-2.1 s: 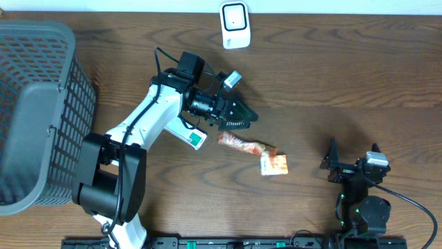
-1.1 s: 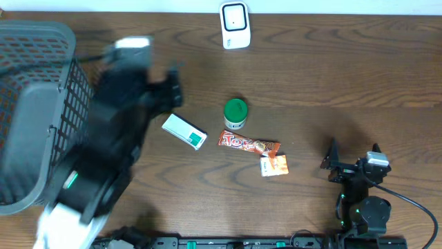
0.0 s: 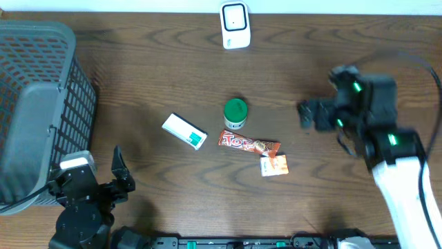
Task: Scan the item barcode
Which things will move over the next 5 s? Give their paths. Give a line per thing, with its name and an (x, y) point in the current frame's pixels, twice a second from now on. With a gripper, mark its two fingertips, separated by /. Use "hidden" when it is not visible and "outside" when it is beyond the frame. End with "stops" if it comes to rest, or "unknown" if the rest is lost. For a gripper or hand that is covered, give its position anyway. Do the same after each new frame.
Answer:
small orange and white packet: (274, 165) (274, 165) (274, 165) (274, 165) (274, 165) (274, 165) (274, 166) (268, 167) (250, 157) (244, 128) (237, 99)
left gripper: (68, 154)/(117, 146) (82, 151)/(132, 145) (98, 152)/(146, 149) (106, 155)/(152, 154) (108, 159)/(153, 159) (111, 158)/(154, 156) (114, 160)/(156, 156) stops
right gripper: (299, 108)/(334, 104) (253, 104)/(290, 99) (247, 104)/(285, 104) (247, 131)/(285, 133) (250, 154)/(290, 156) (254, 163)/(291, 163) (259, 167)/(289, 167) (255, 165)/(282, 165) (239, 152)/(265, 154) (233, 123)/(257, 129) (228, 94)/(248, 104)

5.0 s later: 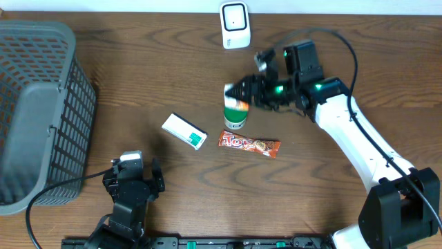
small orange and white packet: (236, 98) (245, 48) (243, 21) (232, 16) hidden hidden (438, 132) (437, 135) (436, 138) stops
right gripper: (227, 92)/(247, 102) (234, 50)/(252, 53) (232, 25)/(250, 25) (224, 21)/(242, 20) (285, 18)/(304, 15) (356, 55)/(373, 58) (430, 119)/(441, 133) (374, 109)/(398, 118) (319, 99)/(354, 103) (250, 93)/(294, 92) (214, 97)/(263, 109)

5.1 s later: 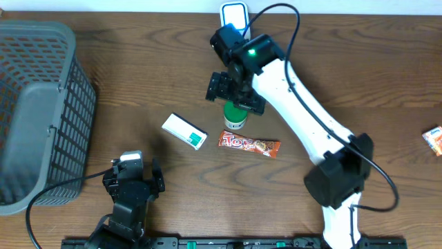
white jar with green lid: (235, 114) (235, 114) (235, 114) (235, 114) (235, 114) (235, 116) (237, 117) (244, 105) (246, 104) (247, 102) (249, 101)
right gripper: (210, 98)/(260, 113) (215, 107)/(257, 118) (216, 111)/(256, 121) (215, 111)/(255, 120) (216, 111)/(252, 120) (219, 113)/(248, 120) (222, 113)/(251, 120) (229, 101)/(259, 107) (229, 101)/(261, 105) (228, 100)/(264, 104) (227, 100)/(266, 103)

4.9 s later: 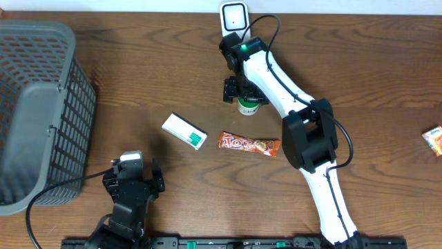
white jar with green lid: (249, 101) (248, 101) (246, 103) (249, 102) (254, 100) (249, 101) (249, 101) (249, 101) (249, 101) (250, 104) (252, 111)
right gripper: (227, 100)/(266, 102) (228, 101)/(264, 104) (230, 103)/(262, 107) (234, 103)/(264, 107) (240, 101)/(270, 103) (227, 110)/(264, 102) (231, 100)/(270, 103) (229, 100)/(265, 107) (229, 98)/(263, 106) (232, 101)/(264, 109) (238, 108)/(267, 115)

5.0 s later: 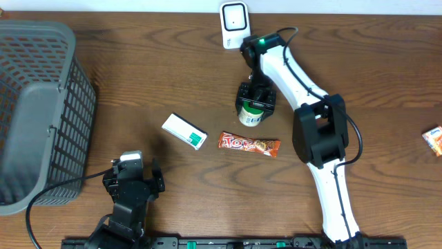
white jar with green lid: (252, 111) (243, 118) (237, 118) (235, 104) (233, 42) hidden hidden hidden hidden (381, 67) (392, 81)
right gripper: (238, 108)/(267, 115) (230, 113)/(258, 124) (223, 113)/(251, 124) (221, 98)/(249, 109) (220, 43)/(248, 47) (220, 10)/(246, 10) (220, 6)/(251, 4) (223, 7)/(254, 6) (263, 14)/(291, 10) (348, 51)/(376, 55) (351, 63)/(386, 71)

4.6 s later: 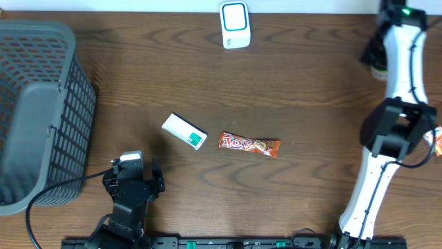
red chocolate bar: (249, 145) (249, 145) (249, 145) (249, 145) (249, 145) (248, 145) (246, 145) (242, 145) (270, 119) hidden (254, 139)
white jar with green lid: (381, 67) (395, 84) (408, 101) (419, 115) stops
right gripper: (366, 59)/(395, 66) (348, 64)/(383, 72) (329, 68)/(372, 78) (307, 81)/(353, 91) (272, 124)/(307, 130) (255, 143)/(282, 148) (252, 145)/(271, 151) (260, 152)/(266, 154) (274, 127)/(278, 133) (257, 139)/(266, 142) (250, 149)/(261, 151)

